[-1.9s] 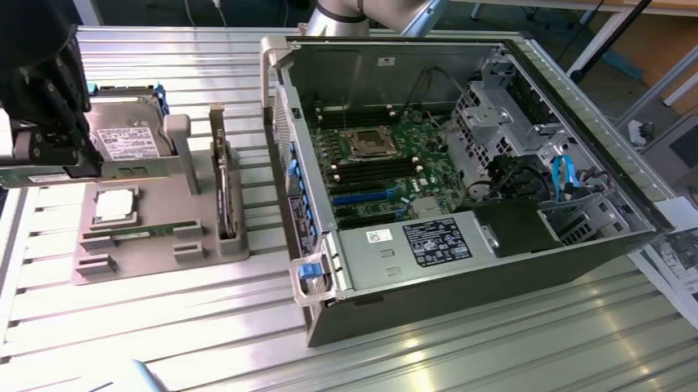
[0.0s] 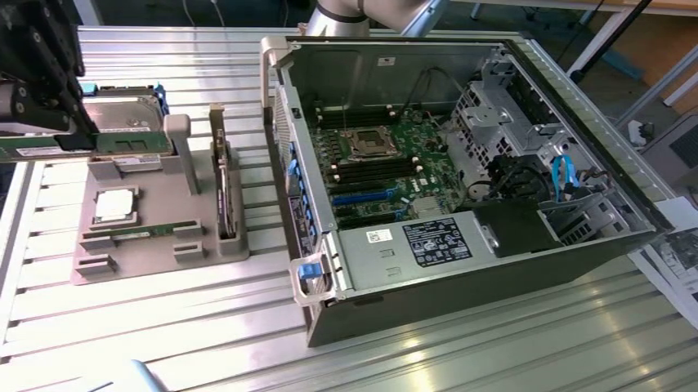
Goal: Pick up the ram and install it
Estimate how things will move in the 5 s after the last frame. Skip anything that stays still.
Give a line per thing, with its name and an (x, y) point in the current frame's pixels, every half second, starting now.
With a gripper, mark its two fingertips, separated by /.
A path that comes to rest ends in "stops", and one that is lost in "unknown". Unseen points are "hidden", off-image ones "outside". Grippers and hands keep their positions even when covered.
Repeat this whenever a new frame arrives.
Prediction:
green RAM stick: (73, 145) (104, 144) (131, 142) (144, 142) (165, 141) (186, 140) (208, 139) (237, 138) (264, 137) (288, 136) (310, 135)
black robot gripper: (77, 149)/(80, 143) (110, 147)/(112, 141) (138, 146)/(140, 140) (152, 145)/(153, 139) (172, 144)/(173, 139) (193, 143)/(194, 138) (215, 143)/(216, 137) (245, 141)/(245, 135) (271, 139)/(271, 134) (296, 138)/(296, 133) (318, 136)/(318, 132)

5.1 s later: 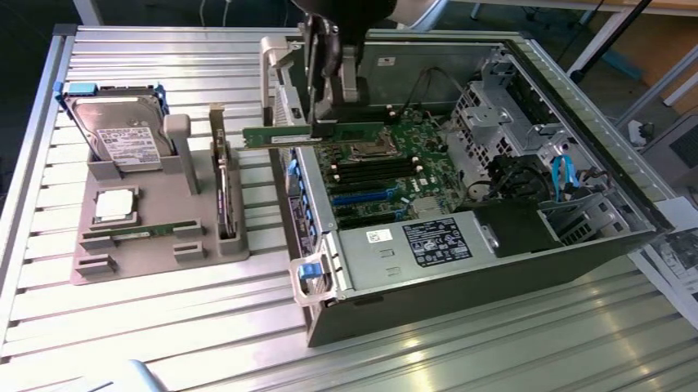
green RAM stick: (314, 135) (338, 134) (358, 133) (382, 131) (402, 130) (418, 129) (434, 129) (450, 128) (454, 129) (450, 131) (447, 133)
black robot gripper: (323, 136)/(323, 132) (346, 135)/(346, 130) (365, 134)/(365, 130) (391, 133)/(390, 128) (412, 132)/(411, 127) (428, 131)/(427, 127) (444, 130)/(442, 126) (459, 130)/(458, 125) (464, 131)/(463, 126) (460, 133)/(459, 129) (457, 135)/(456, 131)

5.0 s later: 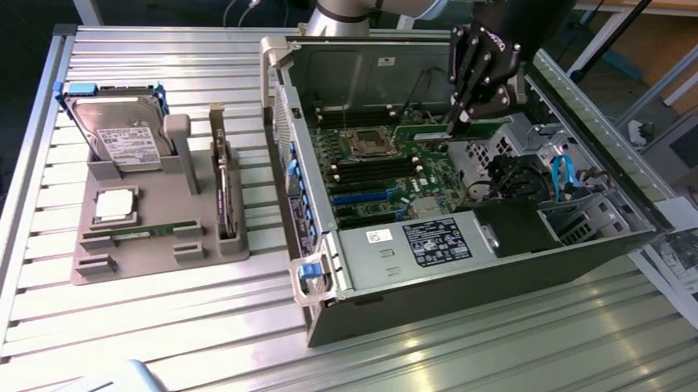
green RAM stick: (447, 133) (442, 136) (436, 140) (431, 144) (425, 147) (414, 146) (402, 143) (395, 143) (392, 145) (389, 148) (387, 153)
black robot gripper: (457, 135)/(456, 131) (451, 138)/(450, 134) (446, 142)/(444, 137) (440, 145)/(439, 141) (434, 149)/(433, 144) (423, 147)/(422, 142) (411, 144)/(410, 139) (403, 143)/(402, 138) (399, 145)/(398, 140) (397, 148)/(396, 144) (395, 152)/(394, 148)

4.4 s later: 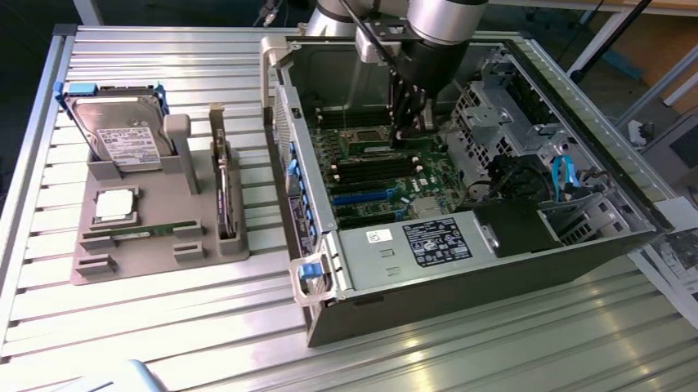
green RAM stick: (389, 147) (387, 152) (385, 156) (383, 161) (380, 166) stops
black robot gripper: (397, 147)/(396, 143) (395, 151)/(394, 147) (393, 156)/(392, 152) (391, 160)/(390, 157) (389, 165)/(388, 161) stops

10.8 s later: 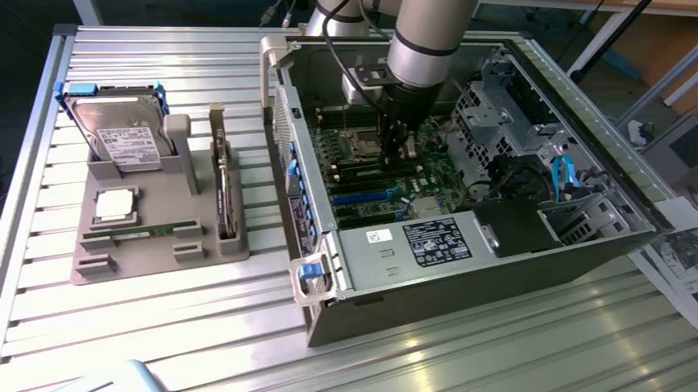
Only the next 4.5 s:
black robot gripper: (385, 171)/(384, 168) (386, 173)/(383, 166) (386, 174)/(383, 163) (386, 174)/(383, 163) (387, 170)/(384, 160) (388, 165)/(385, 156) (388, 162)/(386, 157) (388, 161)/(387, 158) (402, 161)/(401, 157) (419, 159)/(418, 156)

